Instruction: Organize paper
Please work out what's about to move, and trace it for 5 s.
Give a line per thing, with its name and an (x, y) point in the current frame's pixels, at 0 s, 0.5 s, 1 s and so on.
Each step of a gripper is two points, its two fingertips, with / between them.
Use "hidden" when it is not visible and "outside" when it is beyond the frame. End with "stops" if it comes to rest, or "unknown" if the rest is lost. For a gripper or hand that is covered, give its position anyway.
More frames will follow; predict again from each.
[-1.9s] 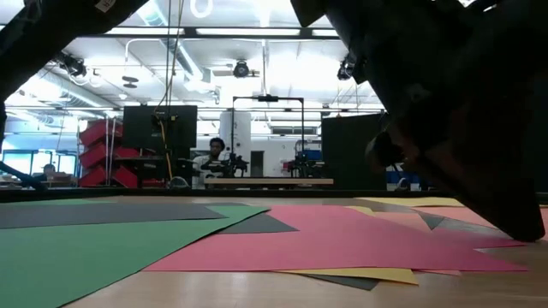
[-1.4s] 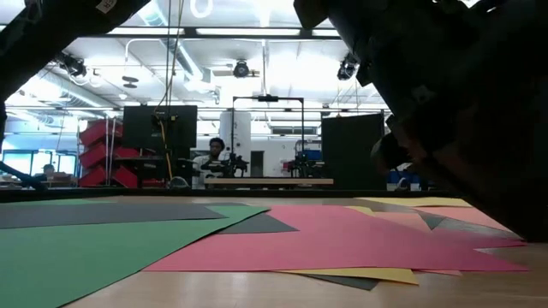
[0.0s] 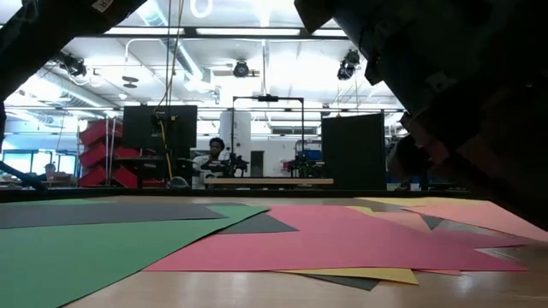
red paper sheet: (332, 249) (332, 249) (332, 249) (334, 248) (341, 247) (345, 245) stops
green paper sheet: (81, 248) (81, 248) (81, 248) (83, 248) (89, 248) (94, 248) stops
robot's left gripper: outside (532, 221)/(532, 221) (434, 204)/(434, 204) (426, 207)/(426, 207) (417, 206)/(417, 206) (393, 203)/(393, 203) (374, 205)/(374, 205) (396, 207)/(396, 207) (417, 198)/(417, 198) (411, 196)/(411, 196) (412, 185)/(412, 185)

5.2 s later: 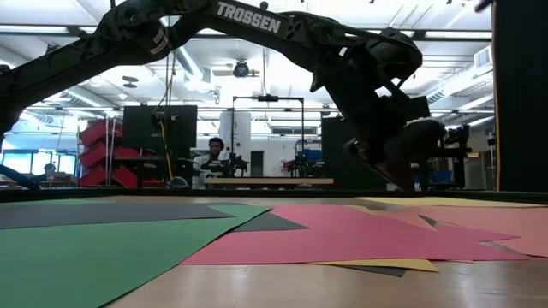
salmon pink paper sheet: (503, 223) (503, 223) (514, 217) (522, 216) (527, 218) (527, 218) (527, 218) (527, 218) (527, 216) (529, 212) (532, 215)
robot's left gripper: (410, 188)/(410, 188) (401, 203)/(401, 203) (421, 214)/(421, 214) (414, 211)/(414, 211) (421, 205)/(421, 205) (424, 194)/(424, 194) (427, 194)/(427, 194) (429, 204)/(429, 204) (424, 210)/(424, 210) (429, 210)/(429, 210) (428, 208)/(428, 208)

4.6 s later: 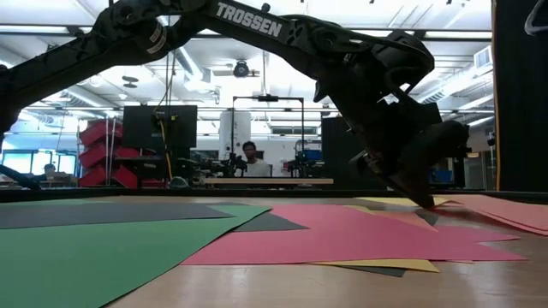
salmon pink paper sheet: (529, 211) (533, 216) (534, 217) (534, 217) (534, 217) (534, 217) (534, 217) (528, 218) (520, 219) (515, 213) (519, 210)
robot's left gripper: (430, 210)/(430, 210) (423, 203)/(423, 203) (424, 174)/(424, 174) (476, 186)/(476, 186) (475, 196)/(475, 196) (481, 218)/(481, 218) (485, 223)/(485, 223) (469, 230)/(469, 230) (482, 226)/(482, 226) (485, 226)/(485, 226) (479, 229)/(479, 229)

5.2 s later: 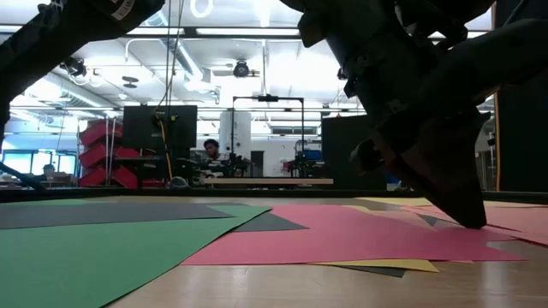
red paper sheet: (347, 244) (347, 244) (350, 243) (358, 242) (365, 242) (367, 243) (369, 244) (350, 243) (329, 240) stops
red paper sheet: (369, 224) (369, 224) (369, 224) (374, 223) (380, 223) (381, 224) (383, 224) (368, 223) (353, 222) stops
green paper sheet: (97, 248) (97, 248) (100, 249) (107, 250) (112, 251) (113, 251) (114, 252) (100, 249) (90, 247) stops
robot's left gripper: (473, 231)/(473, 231) (455, 222)/(455, 222) (452, 229)/(452, 229) (461, 231)/(461, 231) (463, 231)/(463, 231) (469, 230)/(469, 230) (465, 232)/(465, 232) (449, 222)/(449, 222) (430, 187)/(430, 187) outside outside
robot's right gripper: outside outside outside outside outside outside outside outside outside (529, 174)/(529, 174) (471, 186)/(471, 186)

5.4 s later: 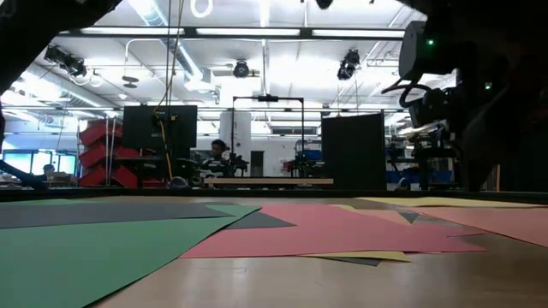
robot's left gripper: outside (518, 143)/(518, 143) (442, 149)/(442, 149) (443, 168)/(443, 168) (451, 182)/(451, 182) (454, 190)/(454, 190) (449, 203)/(449, 203) (452, 208)/(452, 208) (452, 211)/(452, 211) (452, 211)/(452, 211) (446, 196)/(446, 196)
robot's right gripper: (470, 192)/(470, 192) (543, 166)/(543, 166) outside outside outside outside outside outside outside outside outside

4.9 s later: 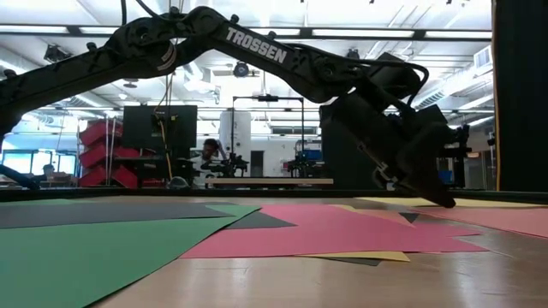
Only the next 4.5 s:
salmon pink paper sheet: (517, 219) (517, 219) (517, 219) (517, 219) (517, 219) (519, 219) (529, 218) (534, 217) stops
salmon pink paper sheet: (515, 221) (515, 221) (515, 221) (515, 221) (515, 221) (517, 221) (527, 219) (533, 218) stops
robot's left gripper: (450, 201)/(450, 201) (420, 131)/(420, 131) (357, 61)/(357, 61) (313, 54)/(313, 54) (303, 68)/(303, 68) stops
robot's right gripper: outside outside outside (486, 149)/(486, 149) (470, 218)/(470, 218) (498, 238)/(498, 238) (546, 245)/(546, 245) outside (520, 207)/(520, 207) (400, 136)/(400, 136)

